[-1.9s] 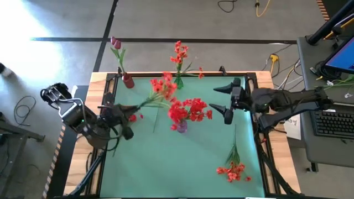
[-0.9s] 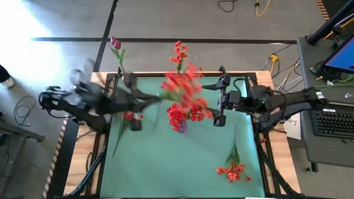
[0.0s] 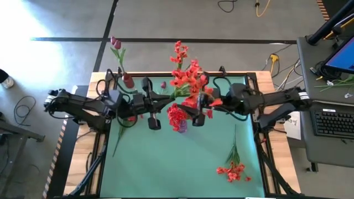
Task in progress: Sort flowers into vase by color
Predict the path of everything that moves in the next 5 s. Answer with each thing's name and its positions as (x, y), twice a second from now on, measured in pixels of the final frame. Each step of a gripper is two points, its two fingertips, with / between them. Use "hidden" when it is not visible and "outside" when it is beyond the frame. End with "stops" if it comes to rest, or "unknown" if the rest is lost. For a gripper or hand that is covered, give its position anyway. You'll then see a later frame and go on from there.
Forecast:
orange-red flower bunch: (188, 85) (193, 87) (197, 89) (204, 59) (204, 38) (194, 43) (190, 46) (188, 48) stops
robot's left gripper: (174, 97)/(174, 97) (176, 98)/(176, 98) (173, 93)/(175, 99) (154, 81)/(156, 89) (140, 81)/(142, 87) (130, 81)/(132, 86) (128, 81)/(130, 86) stops
robot's right gripper: (176, 104)/(179, 86) (171, 101)/(173, 89) (172, 95)/(172, 95) (193, 57)/(194, 56) (189, 45)/(189, 44) (182, 53)/(183, 52) (180, 58)/(180, 57) (180, 58)/(180, 58) stops

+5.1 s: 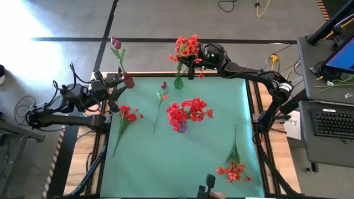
orange-red flower bunch: (188, 49) (187, 49) (186, 50) (184, 52) (184, 51) (184, 49) (184, 48) (183, 48) (183, 49) (183, 52) (182, 54)

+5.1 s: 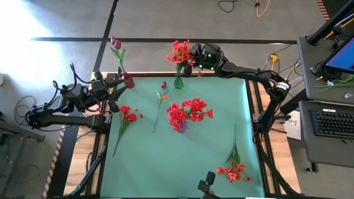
robot's left gripper: (125, 81)/(128, 86) (125, 81)/(128, 86) (125, 81)/(128, 86) (125, 81)/(128, 86) (128, 81)/(130, 87) (133, 83)/(135, 88) (138, 84)/(141, 88) (138, 82)/(141, 87) (146, 84)/(149, 89) stops
robot's right gripper: (177, 60)/(179, 55) (176, 63)/(181, 55) (177, 64)/(182, 55) (180, 66)/(185, 57) (182, 64)/(188, 55) (185, 55)/(190, 46) (182, 58)/(187, 48) (175, 62)/(179, 53) (174, 57)/(178, 49) (172, 59)/(177, 50) (169, 68)/(172, 53)

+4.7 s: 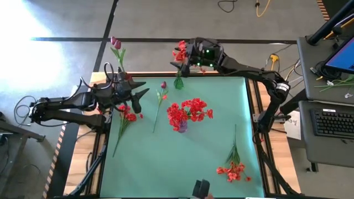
robot's left gripper: (146, 83)/(149, 88) (148, 84)/(150, 89) (148, 84)/(150, 89) (148, 85)/(151, 90) (148, 88)/(151, 93) (149, 92)/(151, 96) (150, 97)/(153, 100) (147, 105)/(150, 108) (151, 113)/(154, 118) (156, 115)/(160, 120) (158, 109)/(162, 113)
robot's right gripper: (171, 63)/(175, 50) (169, 63)/(175, 50) (169, 63)/(174, 49) (168, 57)/(174, 43) (172, 52)/(179, 39) (198, 52)/(209, 42) (209, 60)/(221, 49) (216, 70)/(227, 59) (214, 79)/(224, 69) (212, 81)/(222, 70) (209, 79)/(219, 68)

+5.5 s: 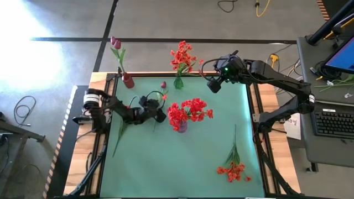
purple tulip: (160, 101) (162, 101) (160, 94) (155, 84) (155, 78) (161, 82) (168, 85) (173, 85) stops
robot's left gripper: (159, 101)/(163, 105) (160, 103)/(161, 103) (160, 101)/(160, 101) (153, 93)/(153, 93) (147, 81)/(147, 81) (149, 92)/(149, 92) (162, 92)/(162, 92) (162, 91)/(162, 91) (166, 90)/(166, 90) (165, 92)/(165, 98) (168, 90)/(167, 99)
robot's right gripper: (209, 79)/(219, 68) (209, 79)/(219, 68) (209, 79)/(219, 68) (209, 79)/(218, 68) (203, 74)/(212, 63) (185, 90)/(185, 73) (170, 100)/(168, 81) (166, 95)/(165, 79) (166, 89)/(166, 84) (166, 88)/(166, 88) (165, 90)/(165, 90)

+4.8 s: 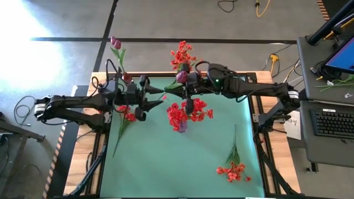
purple tulip: (176, 83) (175, 84) (171, 85) (168, 86) (152, 76) (137, 66) (121, 56) (116, 49) (113, 45) stops
robot's left gripper: (164, 92)/(163, 101) (173, 91)/(173, 97) (173, 92)/(173, 92) (168, 92)/(168, 92) (151, 78)/(151, 78) (139, 68)/(139, 68) (131, 59)/(131, 59) (120, 52)/(120, 52) (122, 48)/(122, 48) stops
robot's right gripper: (166, 90)/(166, 89) (166, 91)/(166, 91) (166, 93)/(166, 91) (172, 89)/(172, 81) stops

